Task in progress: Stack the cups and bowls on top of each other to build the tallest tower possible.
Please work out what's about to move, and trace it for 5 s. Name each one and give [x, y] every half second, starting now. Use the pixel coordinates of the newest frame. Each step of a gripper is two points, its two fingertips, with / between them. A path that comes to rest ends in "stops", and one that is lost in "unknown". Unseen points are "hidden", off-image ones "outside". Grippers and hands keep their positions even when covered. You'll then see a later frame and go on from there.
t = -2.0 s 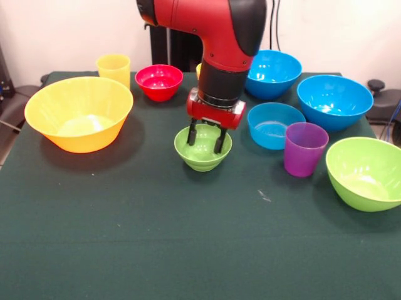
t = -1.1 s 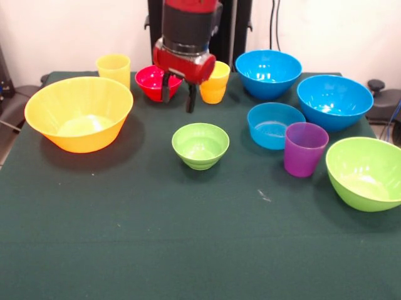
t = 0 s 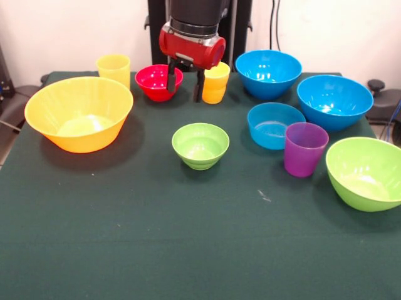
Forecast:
small green bowl: [200, 146] [200, 146] [200, 146] [200, 146] [200, 146] [200, 146] [200, 145] [198, 144] [196, 144] [191, 144] [187, 146]
red and black gripper: [170, 91]/[197, 101] [172, 98]/[198, 108] [173, 111]/[197, 121] [174, 114]/[198, 124] [172, 119]/[196, 129] [169, 127]/[193, 138] [165, 139]/[188, 150] [162, 140]/[185, 151] [161, 140]/[182, 149] [163, 141]/[175, 147] [160, 140]/[169, 145]

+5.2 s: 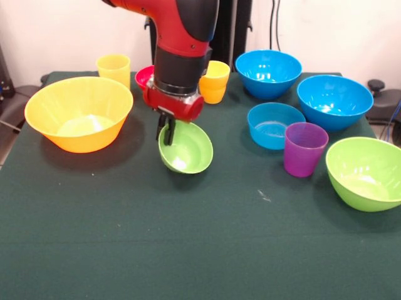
small green bowl: [185, 147] [179, 115] [156, 58] [127, 8] [94, 1] [96, 15] [109, 58] [120, 80] [122, 86] [115, 87] [106, 87]
red and black gripper: [159, 140]/[167, 144] [151, 108]/[160, 112] [129, 51]/[138, 55] [109, 1]/[118, 5] outside outside [82, 54]/[92, 56] [94, 78]/[103, 81] [96, 84]/[106, 87] [89, 86]/[99, 88] [79, 86]/[89, 89]

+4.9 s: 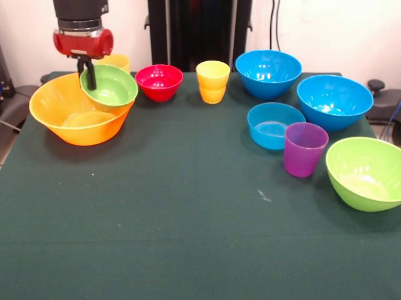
small green bowl: [109, 88] [96, 86] [95, 86] [97, 87] [93, 110] stops
red and black gripper: [82, 87]/[92, 89] [69, 84]/[79, 86] [68, 84]/[78, 86] [69, 86]/[80, 88] [65, 86]/[89, 89] [60, 84]/[87, 87] [63, 84]/[90, 87] [88, 86]/[118, 89] [124, 90]/[154, 92] [127, 91]/[157, 95] [122, 90]/[151, 95]

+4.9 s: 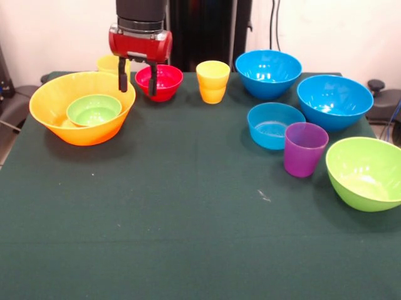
red and black gripper: [123, 91]/[152, 96] [118, 88]/[148, 94] [142, 85]/[172, 91] [166, 83]/[196, 91] [170, 82]/[200, 91] [172, 79]/[203, 90] [177, 78]/[208, 89] [193, 84]/[223, 94] [212, 90]/[241, 100] [216, 93]/[245, 104] [214, 89]/[243, 100]

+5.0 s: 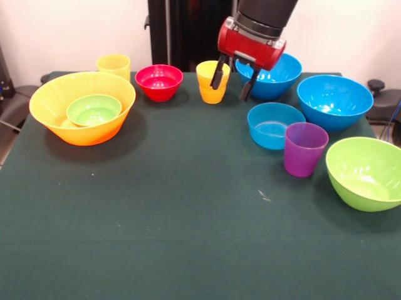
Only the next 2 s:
red and black gripper: [214, 88]/[243, 100] [222, 75]/[252, 88] [224, 51]/[255, 62] [227, 0]/[258, 9] outside

